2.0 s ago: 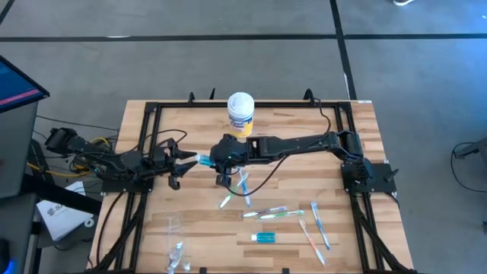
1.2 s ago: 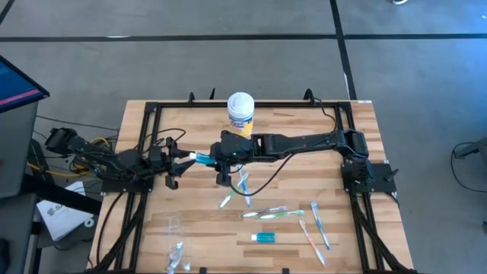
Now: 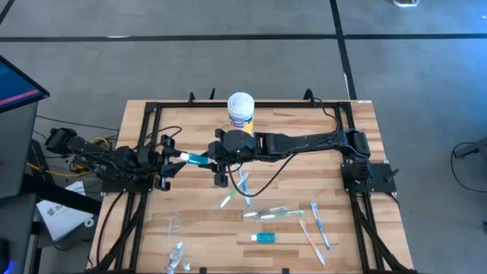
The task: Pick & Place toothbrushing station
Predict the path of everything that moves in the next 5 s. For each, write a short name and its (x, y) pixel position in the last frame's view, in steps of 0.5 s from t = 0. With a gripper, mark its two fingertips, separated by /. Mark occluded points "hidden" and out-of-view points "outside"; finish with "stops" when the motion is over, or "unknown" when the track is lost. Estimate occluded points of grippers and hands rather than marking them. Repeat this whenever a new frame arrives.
small blue mouthwash bottle: (194, 158) (194, 158) (193, 159) (195, 160) (195, 171) (194, 185) (188, 202) (178, 221) (170, 232) stops
robot's left gripper: (188, 154)/(187, 162) (187, 154)/(187, 162) (187, 155)/(187, 160) (188, 156)/(188, 161) (189, 166)/(188, 171) (190, 179)/(188, 184) (185, 199)/(182, 204) (178, 217)/(174, 221) (170, 228)/(165, 231) (169, 228)/(165, 231) (173, 226)/(170, 230)
robot's right gripper: (199, 164)/(200, 158) (199, 165)/(200, 158) (198, 164)/(199, 157) (201, 168)/(202, 157) (211, 179)/(210, 168) (218, 181)/(217, 170) stops

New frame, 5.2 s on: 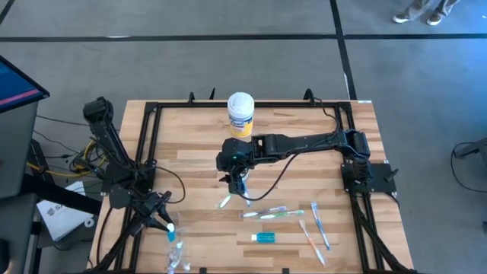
robot's left gripper: (173, 226)/(170, 230) (173, 226)/(169, 231) (174, 228)/(170, 233) (175, 230)/(171, 236) (175, 231)/(170, 236) (174, 231)/(170, 236) (175, 230)/(169, 237) (176, 229)/(168, 238) (187, 206)/(184, 215) (200, 191)/(198, 199) (205, 183)/(204, 190)
robot's right gripper: (220, 180)/(220, 171) (220, 180)/(219, 172) (220, 180)/(220, 171) (220, 180)/(219, 171) (220, 180)/(219, 171) (220, 180)/(220, 171) (220, 180)/(220, 171) (220, 180)/(220, 171) (246, 187)/(246, 178) (264, 204)/(264, 195) (268, 224)/(268, 214)

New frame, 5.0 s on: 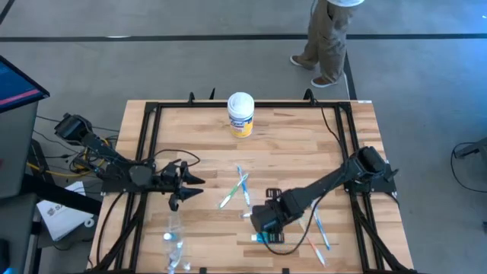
small blue mouthwash bottle: (263, 237) (263, 237) (263, 237) (263, 237) (263, 237) (263, 237) (262, 237) (260, 236) (258, 235) (248, 229) (229, 213)
robot's right gripper: (268, 224)/(268, 214) (270, 241)/(271, 231) (272, 246)/(272, 236) (270, 243)/(271, 233) (271, 242)/(272, 232) (270, 243)/(271, 233) (269, 244)/(270, 235) (269, 242)/(269, 234) (268, 240)/(268, 235) (257, 233)/(257, 228) (236, 216)/(237, 211)

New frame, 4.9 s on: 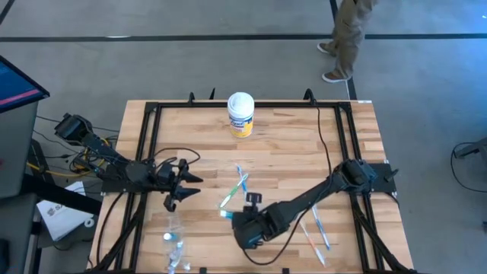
small blue mouthwash bottle: (233, 216) (215, 202) (204, 196) (198, 192) (197, 192) (195, 197) (189, 211) (179, 225) (172, 225) (172, 228) (172, 228)
robot's left gripper: (203, 182)/(201, 190) (198, 187)/(193, 197) (197, 186)/(193, 196) (196, 186)/(193, 196) (195, 188)/(193, 193) (193, 192)/(190, 198) (189, 207)/(186, 212) (180, 220)/(177, 225) (174, 219)/(171, 224) (174, 222)/(171, 227) (175, 224)/(172, 228)
robot's right gripper: (240, 220)/(241, 215) (221, 205)/(221, 200) (210, 199)/(211, 194) (205, 197)/(206, 191) (204, 196)/(205, 190) (209, 207)/(210, 196) (218, 215)/(217, 204) stops

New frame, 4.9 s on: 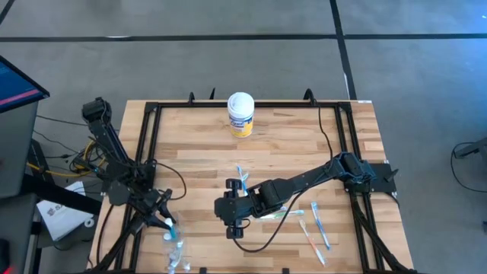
small blue mouthwash bottle: (172, 228) (173, 229) (173, 233) (175, 238) stops
robot's left gripper: (175, 224)/(171, 228) (176, 224)/(173, 229) (176, 224)/(173, 230) (179, 219)/(175, 225) (184, 205)/(182, 210) (192, 190)/(191, 196) (198, 185)/(197, 190) stops
robot's right gripper: (220, 215)/(220, 205) (220, 215)/(220, 205) (220, 215)/(220, 205) (220, 215)/(220, 205) (227, 211)/(227, 201) (252, 209)/(252, 201) (277, 214)/(278, 206) (295, 229)/(298, 221) (304, 234)/(308, 226) stops

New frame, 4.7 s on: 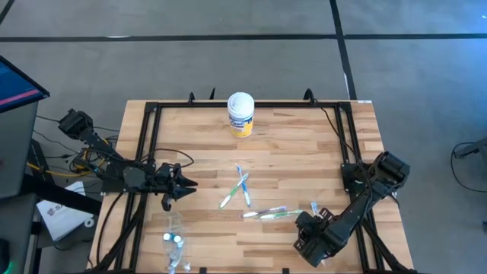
orange wrapped toothbrush: (312, 243) (313, 243) (301, 235) (269, 219) (236, 203) (231, 195) (231, 195) (231, 195) (230, 195) (226, 199) (207, 217)
robot's left gripper: (198, 184)/(197, 189) (198, 184)/(197, 189) (198, 184)/(197, 189) (197, 183)/(196, 188) (195, 180)/(194, 186) (210, 180)/(209, 187) (225, 185)/(225, 192) (227, 189)/(226, 196) (228, 185)/(227, 191) (226, 195)/(226, 196) (205, 215)/(205, 215)
robot's right gripper: (304, 233)/(309, 227) (307, 231)/(307, 231) (291, 226)/(291, 226) (252, 213)/(252, 213) (232, 199)/(232, 199) (228, 192)/(228, 192) (228, 192)/(228, 192) (228, 191)/(228, 191) (227, 190)/(227, 190) (228, 194)/(228, 194) (228, 199)/(228, 199)

